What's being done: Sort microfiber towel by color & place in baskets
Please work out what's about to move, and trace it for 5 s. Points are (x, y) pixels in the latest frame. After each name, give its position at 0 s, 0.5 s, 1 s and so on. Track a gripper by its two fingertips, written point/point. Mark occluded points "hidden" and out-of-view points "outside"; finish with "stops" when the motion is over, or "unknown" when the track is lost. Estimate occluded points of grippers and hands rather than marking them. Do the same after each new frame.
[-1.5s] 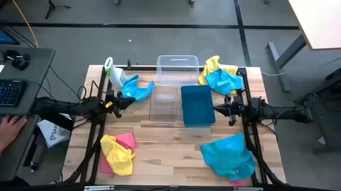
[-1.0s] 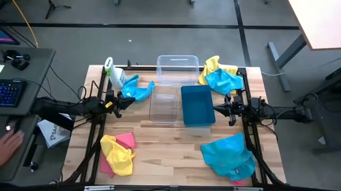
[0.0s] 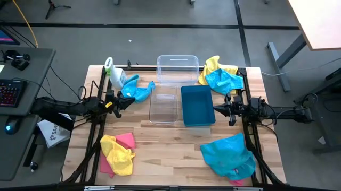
blue microfiber towel: (224, 81) (224, 81) (224, 81) (224, 81) (224, 81) (224, 81) (224, 81) (225, 79) (227, 65) (209, 53) (187, 47)
robot's right gripper: (213, 108)/(213, 108) (213, 108)/(213, 108) (213, 108)/(213, 108) (218, 97)/(218, 97) (222, 71)/(222, 71) (215, 81)/(223, 82) (214, 82)/(223, 84) (219, 83)/(220, 83) (230, 53)/(230, 53) (212, 26)/(212, 26) (190, 11)/(190, 11)

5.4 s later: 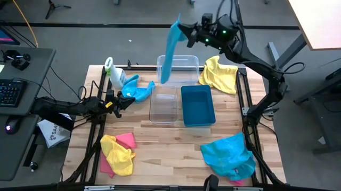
blue microfiber towel: (172, 48) (183, 65) (184, 72) (180, 76) (177, 78) stops
blue microfiber towel: (230, 157) (230, 157) (230, 157) (230, 157) (230, 157) (230, 157) (230, 157) (230, 157) (230, 157) (230, 158) (224, 150)
robot's right gripper: (179, 25)/(179, 25) (194, 40)/(194, 40) (182, 53)/(182, 53) (176, 69)/(176, 68) (180, 71)/(186, 66) (190, 78)/(194, 73) (214, 120)/(217, 111) (221, 169)/(225, 161) (222, 175)/(226, 166) (224, 173)/(224, 172) (215, 138)/(215, 138)

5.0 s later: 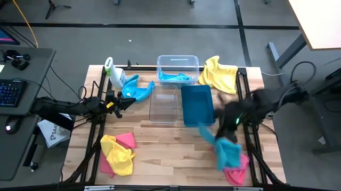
blue microfiber towel: (224, 150) (179, 84) (183, 46) (186, 51) (184, 56) (171, 67) (176, 72) stops
robot's right gripper: (215, 138)/(215, 138) (198, 65)/(198, 65) (179, 24)/(179, 24) (182, 28)/(182, 28) (180, 34)/(180, 34) (176, 52)/(176, 52) (181, 63)/(181, 63) (182, 65)/(182, 65) (175, 68)/(182, 66) (183, 71)/(192, 70) (183, 61)/(191, 60)

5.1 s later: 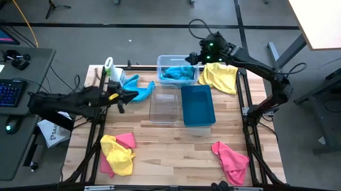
blue microfiber towel: (136, 90) (136, 90) (135, 90) (134, 90) (142, 84) (164, 70) (182, 58) (183, 58) (182, 62) (180, 66) (178, 71)
robot's left gripper: (139, 93)/(139, 93) (134, 97)/(137, 104) (136, 94)/(138, 101) (136, 97)/(137, 101) (135, 83)/(135, 83) (157, 46)/(157, 46) (176, 55)/(176, 55) (178, 47)/(178, 47) (182, 73)/(182, 73) (173, 68)/(173, 68) (174, 67)/(176, 69)
robot's right gripper: (186, 59)/(194, 59) (205, 61)/(214, 60) (209, 65)/(217, 63) (209, 66)/(217, 63) (209, 65)/(217, 63) (208, 62)/(217, 61) (209, 62)/(217, 60) (209, 62)/(218, 60) (210, 60)/(219, 58) (208, 59)/(217, 57) (207, 59)/(216, 57)

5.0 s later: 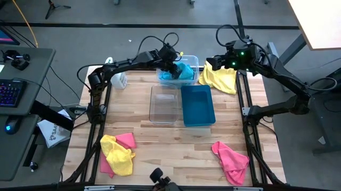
yellow microfiber towel: (218, 75) (218, 75) (218, 75) (218, 75) (218, 75) (218, 75) (218, 75) (218, 75) (218, 76) (219, 78) (224, 51)
robot's left gripper: (174, 67)/(176, 69) (173, 64)/(178, 68) (153, 51)/(159, 54) (141, 56)/(147, 59) (140, 58)/(146, 62) (137, 56)/(143, 59) (150, 70)/(154, 75) (153, 67)/(157, 71) (155, 68)/(159, 72) (147, 54)/(150, 59) (123, 44)/(126, 51)
robot's right gripper: (207, 59)/(216, 57) (206, 55)/(215, 54) (178, 61)/(186, 60) (169, 68)/(177, 68) (169, 74)/(176, 75) (168, 57)/(174, 57) (199, 73)/(207, 70) (216, 78)/(224, 81) (214, 81)/(222, 81) (220, 83)/(220, 83) (226, 45)/(226, 45)

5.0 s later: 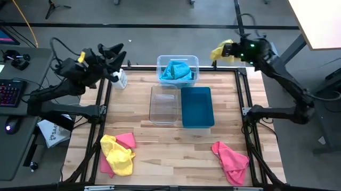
yellow microfiber towel: (224, 51) (176, 85) (184, 95) (193, 105) (200, 108) (202, 103) (200, 104) (197, 105) stops
robot's left gripper: (123, 44)/(126, 51) (122, 45)/(124, 52) (110, 45)/(112, 52) (116, 55)/(117, 64) (126, 56)/(125, 63) (138, 59)/(135, 65) (137, 57)/(134, 64) (133, 56)/(130, 63) (132, 57)/(130, 64) (138, 61)/(136, 68) (155, 92)/(154, 99)
robot's right gripper: (226, 45)/(226, 45) (187, 72)/(187, 72) (175, 88)/(175, 88) (201, 104)/(201, 104) (212, 99)/(212, 99) (200, 98)/(200, 98) (205, 95)/(205, 95) (197, 97)/(197, 97) (196, 103)/(197, 101) (195, 106)/(202, 97) (199, 101)/(206, 93)

